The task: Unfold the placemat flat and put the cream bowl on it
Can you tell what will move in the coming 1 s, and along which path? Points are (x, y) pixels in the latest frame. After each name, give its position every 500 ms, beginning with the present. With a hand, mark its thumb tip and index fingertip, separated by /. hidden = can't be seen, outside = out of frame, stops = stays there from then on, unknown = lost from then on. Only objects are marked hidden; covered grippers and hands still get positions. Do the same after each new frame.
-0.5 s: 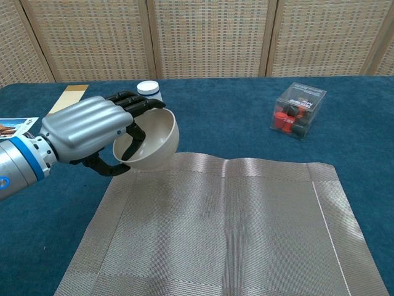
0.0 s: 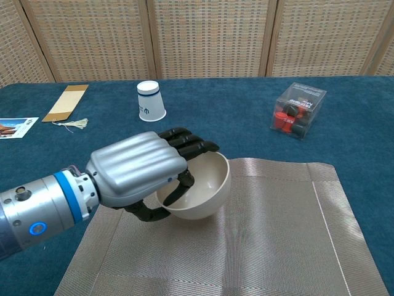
cream bowl: (194, 185) (231, 210) (220, 200)
silver and black robot hand: (167, 212)/(166, 203) (187, 210)/(215, 192) (137, 157)/(181, 94)

